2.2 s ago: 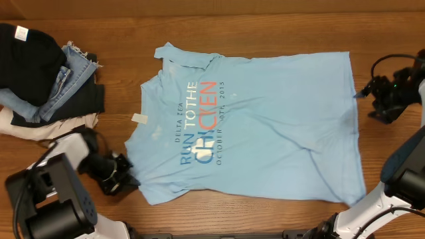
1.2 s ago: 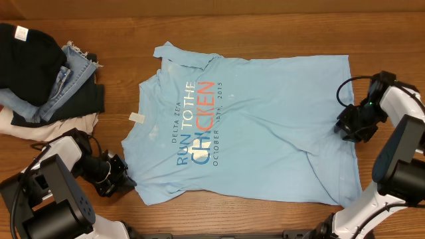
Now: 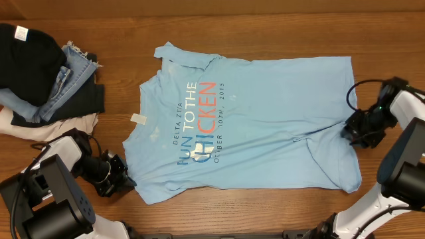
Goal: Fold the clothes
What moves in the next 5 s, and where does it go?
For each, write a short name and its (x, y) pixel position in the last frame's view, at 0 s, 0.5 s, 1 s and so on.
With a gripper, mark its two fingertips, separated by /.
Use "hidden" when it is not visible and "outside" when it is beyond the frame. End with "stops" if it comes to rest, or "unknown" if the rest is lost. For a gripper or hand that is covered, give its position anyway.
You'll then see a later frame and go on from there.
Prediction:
robot's left gripper: (134, 185)/(134, 185) (134, 185)/(134, 185) (134, 185)/(134, 185) (134, 185)/(134, 185) (134, 185)/(134, 185) (134, 185)/(134, 185) (131, 180)/(135, 176) (146, 116)/(147, 116) (247, 166)/(247, 166) (237, 172)/(237, 172) (225, 183)/(225, 183)
robot's right gripper: (342, 137)/(350, 144) (346, 132)/(355, 141) (338, 138)/(345, 145) (337, 139)/(343, 145) (337, 145)/(337, 145) (365, 132)/(367, 133) (350, 117)/(358, 130) (306, 89)/(309, 91) (295, 98)/(298, 99) (278, 112)/(280, 113) (269, 82)/(278, 88)

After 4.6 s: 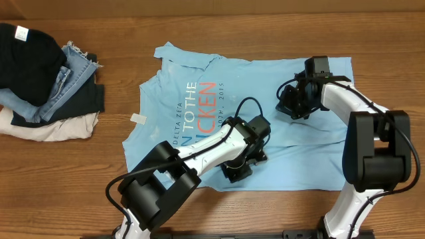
light blue printed t-shirt: (244, 125) (243, 124) (242, 123) (234, 118) (220, 111) (221, 109) (226, 108) (233, 108) (240, 107) (242, 109) (241, 112)
robot's left gripper: (232, 175)/(232, 176) (218, 180)/(218, 180) (169, 96)/(171, 96) (156, 85)/(156, 85) (132, 89)/(142, 89) (149, 33)/(170, 37) (158, 46)/(181, 51) (121, 104)/(146, 103) (152, 161)/(171, 155) (150, 172)/(150, 172) (149, 170)/(149, 170)
robot's right gripper: (277, 108)/(279, 109) (271, 81)/(283, 89) (245, 108)/(249, 109) (237, 131)/(240, 131) (294, 84)/(296, 85) (299, 76)/(300, 77) (326, 56)/(341, 66) (342, 39)/(363, 57) (313, 101)/(335, 121) (295, 151)/(320, 171) (296, 174)/(311, 191)

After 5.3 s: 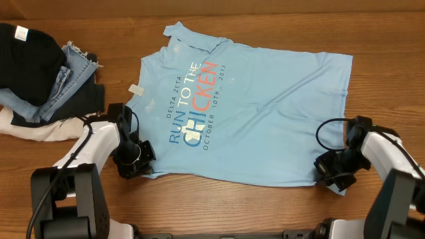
light blue printed t-shirt: (242, 113) (241, 109) (241, 97) (240, 97) (240, 97) (239, 97) (237, 97) (236, 97) (238, 95) stops
robot's left gripper: (151, 173)/(151, 172) (151, 169)/(151, 169) (150, 122)/(155, 121) (157, 143)/(171, 140) (163, 151)/(173, 150) (160, 111)/(160, 111) (163, 95)/(163, 95) (152, 111)/(174, 110) (164, 87)/(164, 87) (147, 87)/(170, 86) (155, 129)/(164, 128)
robot's right gripper: (314, 182)/(314, 182) (341, 161)/(341, 161) (329, 120)/(329, 120) (317, 111)/(329, 128) (314, 115)/(325, 132) (313, 116)/(325, 133) (313, 117)/(324, 134) (311, 120)/(324, 138) (311, 121)/(324, 139) (311, 121)/(324, 139) (318, 124)/(323, 132)

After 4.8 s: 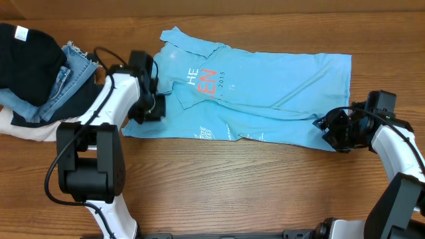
light blue printed t-shirt: (239, 94) (239, 94) (240, 95) (240, 94) (240, 94) (240, 94) (240, 94) (239, 94) (239, 94) (239, 98) (234, 108)
robot's left gripper: (154, 119)/(159, 119) (155, 130)/(165, 128) (155, 130)/(165, 128) (155, 130)/(166, 128) (155, 130)/(166, 128) (155, 130)/(167, 128) (155, 130)/(167, 128) (146, 140)/(165, 137) (125, 138)/(146, 129) (134, 137)/(134, 137) (121, 157)/(130, 151)
robot's right gripper: (314, 124)/(323, 135) (322, 122)/(330, 135) (328, 105)/(329, 107) (322, 119)/(326, 129) (340, 94)/(345, 105) (299, 106)/(299, 107) (266, 93)/(267, 93) (245, 111)/(252, 116) (319, 130)/(331, 147) (340, 154)/(340, 154) (349, 154)/(359, 169)

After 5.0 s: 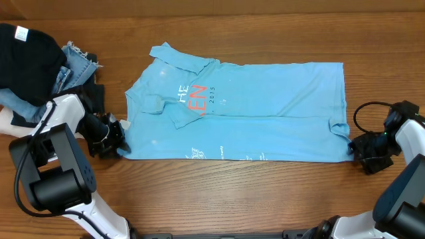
light blue printed t-shirt: (234, 108) (234, 108) (234, 108) (234, 108) (234, 108) (234, 108) (234, 110) (234, 110) (234, 110) (233, 118) (230, 126)
robot's left gripper: (121, 157)/(130, 151) (119, 62)/(132, 55) (192, 77)/(205, 61) (184, 72)/(193, 59) (188, 67)/(191, 62) (187, 60)/(187, 59) (194, 68)/(194, 67) (188, 65)/(188, 65) (187, 65)/(187, 65) (181, 76)/(181, 76) (165, 106)/(166, 106)
robot's right gripper: (349, 154)/(359, 169) (348, 86)/(361, 103) (336, 69)/(350, 85) (337, 71)/(352, 88) (337, 75)/(352, 93) (339, 75)/(354, 92) (344, 54)/(356, 65) (341, 60)/(349, 68) (333, 68)/(334, 69) (347, 73)/(347, 73) (349, 110)/(349, 110)

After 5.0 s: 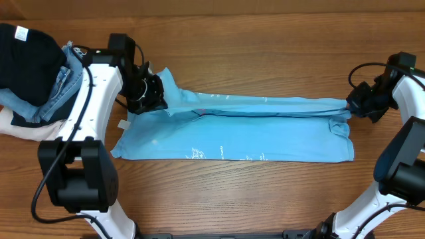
robot's left gripper: (165, 106)/(166, 106) (148, 120)/(158, 117) (141, 110)/(157, 104) (163, 120)/(163, 120) (132, 128)/(153, 122) (144, 131)/(152, 126) (147, 137)/(147, 137) (117, 129)/(137, 118) (93, 106)/(125, 93) (92, 105)/(125, 93) (91, 103)/(125, 92)
robot's right gripper: (349, 110)/(349, 110) (354, 124)/(363, 132) (325, 94)/(335, 104) (318, 93)/(328, 102) (318, 93)/(328, 101) (318, 92)/(328, 101) (318, 92)/(328, 101) (330, 87)/(348, 104) (338, 119)/(347, 129) (351, 139)/(361, 150) (339, 128)/(355, 149)

